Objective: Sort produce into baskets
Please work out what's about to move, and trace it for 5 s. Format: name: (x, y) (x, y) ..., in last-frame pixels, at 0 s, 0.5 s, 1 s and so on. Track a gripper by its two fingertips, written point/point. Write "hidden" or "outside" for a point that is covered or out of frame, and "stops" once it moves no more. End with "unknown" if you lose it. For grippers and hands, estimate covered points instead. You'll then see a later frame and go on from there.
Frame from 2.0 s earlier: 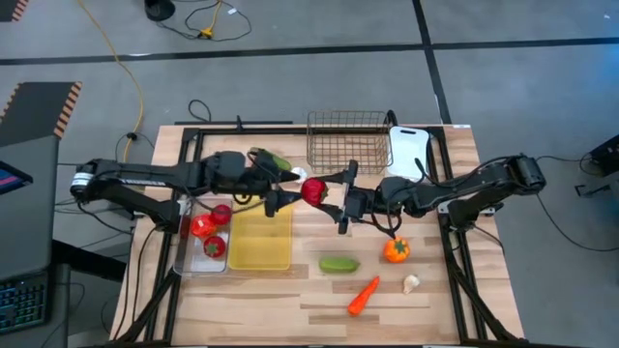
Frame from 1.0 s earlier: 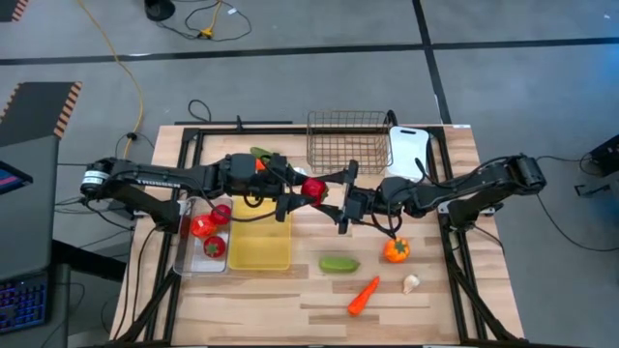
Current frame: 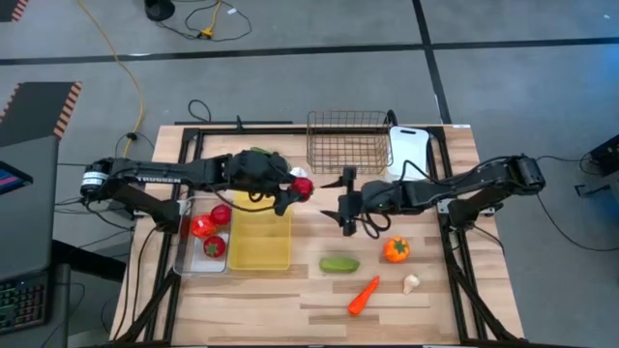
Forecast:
dark red tomato: (301, 189) (244, 218) (231, 224) (219, 230) (219, 237) stops
red tomato with green stem: (215, 246) (215, 246) (215, 246) (215, 246) (207, 258) stops
light green gourd: (339, 264) (339, 264) (339, 264) (339, 264) (339, 264) (339, 264) (338, 261) (335, 252) (335, 223) (339, 161) (348, 138)
robot's left gripper: (300, 181)/(306, 195) (242, 212)/(250, 223) (208, 211)/(218, 225) (208, 208)/(219, 222) (206, 207)/(220, 224) (213, 207)/(227, 223) (217, 207)/(231, 223) (227, 203)/(241, 220) (247, 187)/(261, 203) (254, 168)/(268, 184) (260, 148)/(273, 165)
robot's right gripper: (321, 210)/(322, 185) (339, 213)/(339, 189) (341, 213)/(341, 190) (340, 219)/(340, 196) (342, 235)/(340, 212) (345, 262)/(343, 238) (342, 273)/(340, 250) (340, 265)/(339, 252) (333, 232)/(333, 218) (337, 170)/(342, 157) (345, 148)/(352, 136)

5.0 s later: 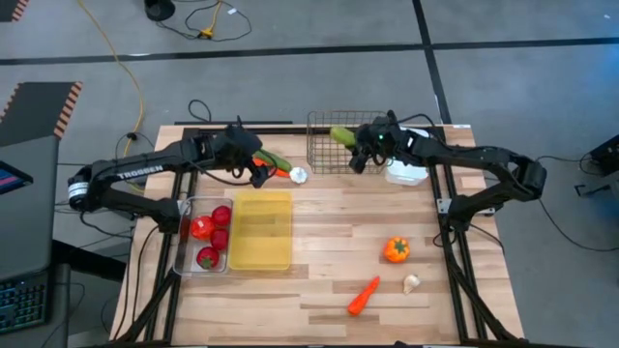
light green gourd: (348, 138) (348, 138) (354, 157) (352, 159) stops
dark green cucumber: (271, 159) (271, 159) (271, 159) (271, 159) (272, 159) (271, 157) (274, 149) (289, 131) (311, 124) (328, 141) (339, 152)
robot's left gripper: (260, 148)/(273, 165) (267, 144)/(277, 162) (271, 146)/(279, 164) (276, 145)/(283, 164) (279, 151)/(284, 169) (280, 155)/(283, 165) (285, 149)/(286, 152) (290, 119)/(292, 123) (325, 120)/(327, 124) (349, 135)/(351, 138) (348, 133)/(353, 144)
robot's right gripper: (345, 148)/(352, 136) (345, 148)/(352, 136) (344, 149)/(353, 136) (344, 149)/(353, 136) (344, 150)/(352, 137) (344, 150)/(352, 137) (347, 144)/(355, 130) (353, 155)/(360, 139) (358, 182)/(363, 165) (363, 207)/(365, 190) (367, 225)/(366, 207)

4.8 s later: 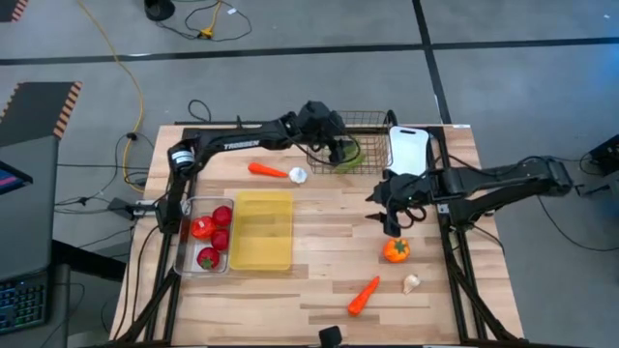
orange-red bell pepper: (397, 249) (397, 249) (397, 249) (397, 249) (397, 249) (398, 250) (401, 250) (408, 249) (411, 246) (402, 241) (388, 232)
robot's left gripper: (349, 133)/(352, 141) (348, 130)/(353, 143) (349, 128)/(354, 141) (347, 131)/(351, 144) (347, 131)/(351, 144) (347, 131)/(351, 144) (346, 131)/(351, 144) (346, 131)/(351, 144) (346, 131)/(351, 144) (345, 129)/(349, 141) (314, 127)/(317, 141)
robot's right gripper: (366, 218)/(366, 201) (367, 233)/(365, 215) (368, 242)/(366, 225) (380, 247)/(378, 229) (382, 250)/(380, 233) (388, 256)/(387, 231) (394, 263)/(392, 239) (402, 261)/(400, 238) (409, 256)/(408, 236) (405, 255)/(404, 235) (374, 236)/(373, 215)

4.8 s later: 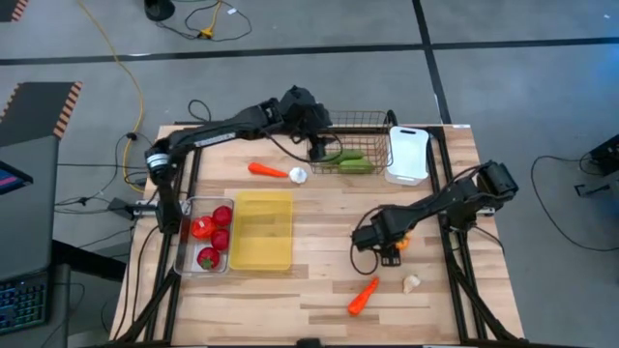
orange-red bell pepper: (397, 239) (375, 221) (353, 203) (332, 186) (315, 182) (303, 179) (294, 174) (287, 171) (286, 172) (288, 176) (288, 179)
robot's left gripper: (331, 125)/(335, 139) (283, 136)/(287, 149) (253, 159)/(259, 170) (256, 171)/(262, 184) (268, 164)/(275, 177) (275, 168)/(283, 176) (279, 169)/(284, 178) (266, 162)/(266, 176) (274, 159)/(268, 174) (280, 161)/(269, 177) (286, 162)/(272, 178)
robot's right gripper: (389, 247)/(388, 227) (346, 223)/(346, 202) (319, 206)/(320, 185) (314, 199)/(316, 178) (300, 195)/(303, 173) (290, 188)/(294, 165) (283, 185)/(287, 160) (279, 182)/(284, 154) (283, 185)/(288, 154) (289, 196)/(292, 165) (289, 196)/(291, 165)

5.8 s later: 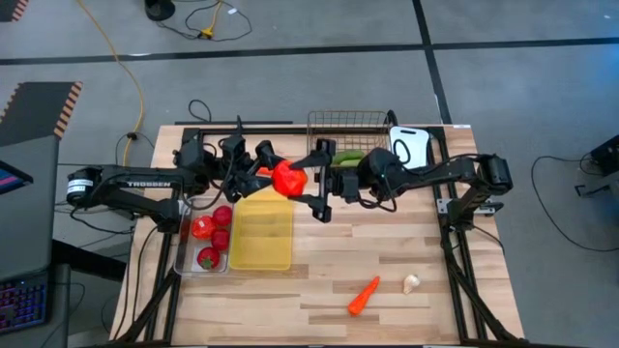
orange-red bell pepper: (289, 179) (290, 180) (292, 181) (295, 178) (299, 172) (295, 177) (249, 206) (204, 223) (202, 219) stops
robot's left gripper: (288, 162)/(275, 178) (300, 173)/(284, 190) (300, 174)/(287, 188) (300, 174)/(288, 188) (306, 165)/(298, 176) (300, 174)/(298, 181) (241, 214)/(247, 218) (195, 216)/(207, 223) (194, 209)/(207, 216) stops
robot's right gripper: (290, 196)/(292, 165) (289, 197)/(290, 166) (288, 199)/(289, 166) (288, 200)/(288, 165) (290, 184)/(294, 149) (327, 191)/(325, 159) (338, 196)/(337, 168) (330, 206)/(327, 180) (331, 209)/(328, 184) (338, 232)/(333, 206) (351, 265)/(345, 239)

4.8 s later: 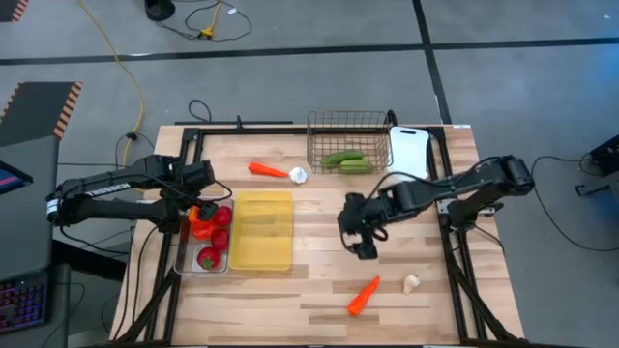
thick orange carrot: (363, 297) (363, 297) (363, 297) (363, 298) (361, 294) (359, 274) (371, 235) (392, 188) (413, 141) (410, 145) (409, 153)
robot's left gripper: (193, 208)/(210, 217) (193, 206)/(210, 216) (193, 205)/(210, 215) (193, 204)/(210, 214) (195, 203)/(212, 213) (197, 201)/(213, 211) (229, 182)/(241, 192) (253, 165)/(266, 177) (280, 163)/(292, 177) (283, 154)/(295, 169) (281, 150)/(293, 164)
robot's right gripper: (345, 250)/(341, 224) (358, 286)/(349, 261) (366, 301)/(358, 275) (369, 306)/(359, 282) (367, 300)/(362, 287) (362, 285)/(359, 278) (372, 225)/(371, 217) (394, 165)/(396, 157) (411, 142)/(417, 137) (411, 146)/(416, 142) (411, 157)/(418, 150)

